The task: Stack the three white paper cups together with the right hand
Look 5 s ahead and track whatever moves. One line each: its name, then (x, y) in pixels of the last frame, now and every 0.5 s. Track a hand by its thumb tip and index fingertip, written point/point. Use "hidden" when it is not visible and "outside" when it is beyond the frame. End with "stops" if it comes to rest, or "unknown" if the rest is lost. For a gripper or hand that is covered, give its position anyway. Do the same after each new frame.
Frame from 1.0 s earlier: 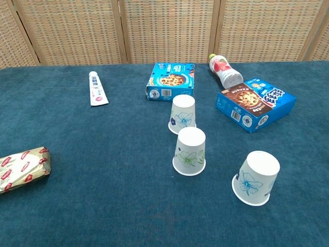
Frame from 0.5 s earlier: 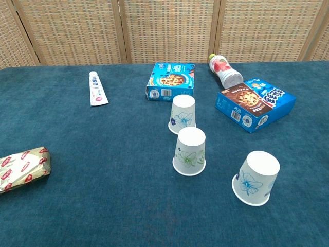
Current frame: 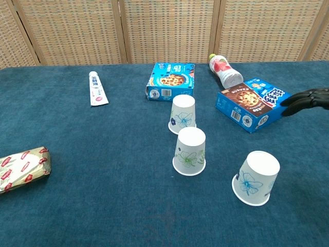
white paper cup with blue flower: (256, 179) (256, 179) (256, 175) (248, 160) (221, 132) (203, 120) (196, 126) (193, 139) (190, 147) stops
right robot hand: (328, 162)/(282, 114) (287, 192)/(241, 139) (277, 181)/(247, 149) (264, 164)/(241, 138) (234, 135)/(212, 109) (215, 122)/(195, 98) (211, 126)/(189, 98) (213, 124)/(184, 86) (209, 111)/(184, 72) (199, 115)/(183, 84) (189, 120)/(177, 94)

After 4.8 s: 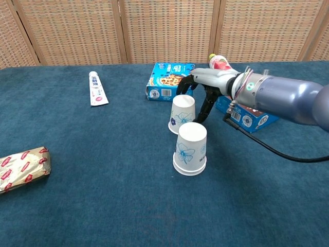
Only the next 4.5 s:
white paper cup with blue and purple flowers: (182, 115) (178, 112) (179, 102) (192, 92) (208, 111) (199, 118) (192, 120) (191, 129) (191, 138) (190, 144)
right robot hand: (192, 123)/(177, 95) (186, 115)/(176, 93) (187, 103)/(179, 82) (204, 93)/(190, 68) (221, 113)/(203, 88) (212, 121)/(194, 96) (206, 120)/(186, 94) outside outside outside

